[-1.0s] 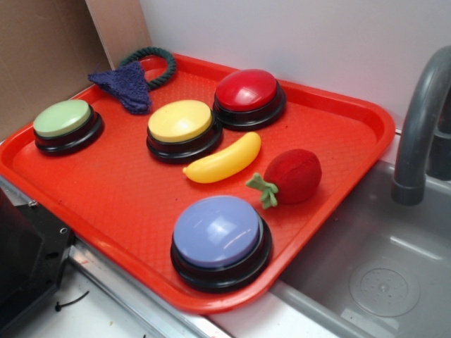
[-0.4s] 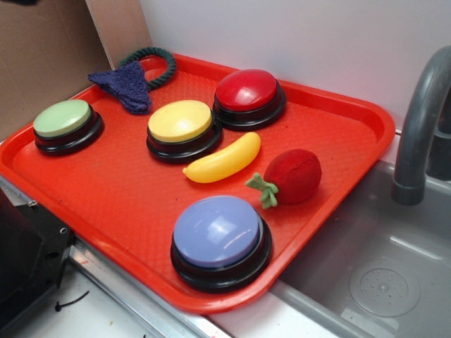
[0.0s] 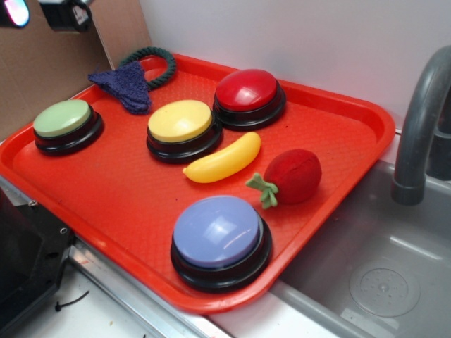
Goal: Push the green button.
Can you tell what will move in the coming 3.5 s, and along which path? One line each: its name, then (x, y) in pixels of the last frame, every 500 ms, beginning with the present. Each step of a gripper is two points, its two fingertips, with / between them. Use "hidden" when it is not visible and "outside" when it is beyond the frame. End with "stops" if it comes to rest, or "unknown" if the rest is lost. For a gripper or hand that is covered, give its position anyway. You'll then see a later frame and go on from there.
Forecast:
robot's right gripper: (21, 22)/(73, 25) (9, 74)/(62, 70) (27, 98)/(76, 97) (51, 108)/(96, 108) (43, 106)/(88, 106) (20, 87)/(68, 87) (10, 74)/(58, 74) outside/(48, 64)

